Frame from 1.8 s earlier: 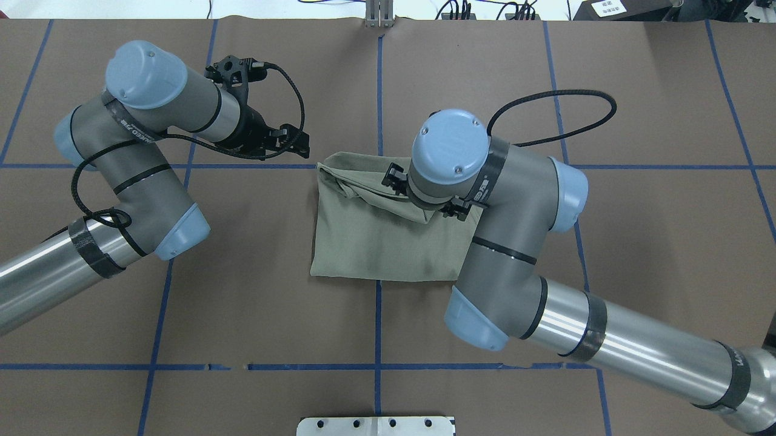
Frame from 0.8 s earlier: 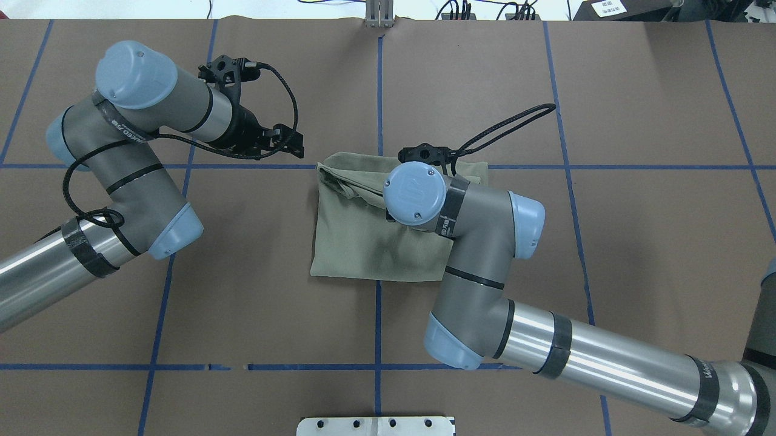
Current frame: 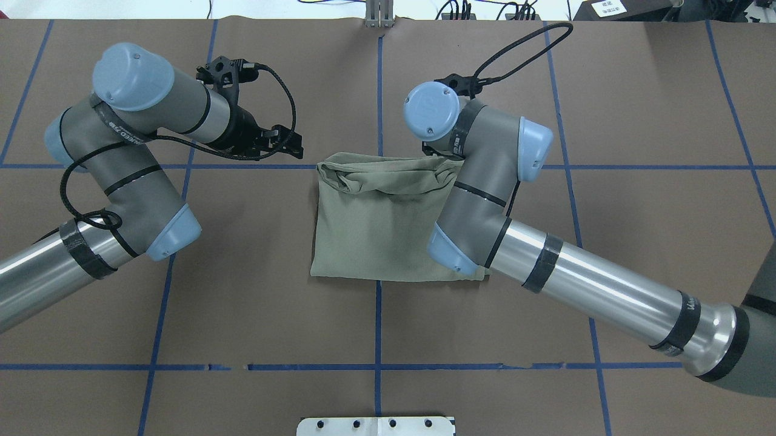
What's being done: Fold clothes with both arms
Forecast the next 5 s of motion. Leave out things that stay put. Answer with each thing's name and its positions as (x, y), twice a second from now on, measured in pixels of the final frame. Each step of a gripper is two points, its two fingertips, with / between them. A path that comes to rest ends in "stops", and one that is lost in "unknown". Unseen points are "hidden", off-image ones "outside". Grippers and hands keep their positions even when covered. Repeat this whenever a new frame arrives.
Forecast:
robot's left gripper: (261, 156)/(301, 155) (261, 156)/(301, 155) (261, 156)/(301, 155) (261, 156)/(300, 155) (261, 156)/(301, 155) (261, 156)/(301, 155) (263, 155)/(303, 154) (273, 168)/(313, 166) (305, 199)/(346, 196) (315, 188)/(356, 185) (306, 159)/(347, 155)
robot's right gripper: (449, 153)/(490, 151) (457, 118)/(500, 115) (413, 165)/(458, 162) (416, 201)/(460, 197) (424, 206)/(467, 200) (439, 177)/(481, 171) (460, 132)/(501, 126) (480, 87)/(524, 83) stops

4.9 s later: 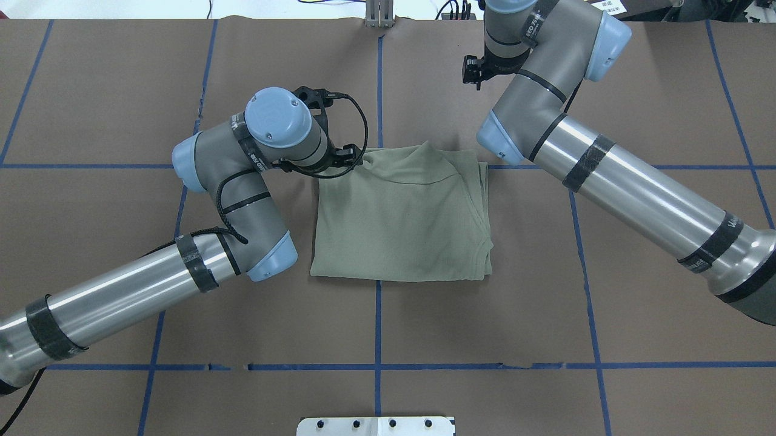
robot's left gripper: (309, 169)/(349, 166) (288, 125)/(328, 120) (266, 92)/(309, 90) (155, 48)/(203, 60) outside/(38, 31) outside outside outside outside outside outside
robot's right gripper: (479, 87)/(523, 82) (481, 89)/(525, 84) (485, 89)/(529, 85) (569, 70)/(614, 62) (722, 65)/(765, 49) outside outside outside outside stops

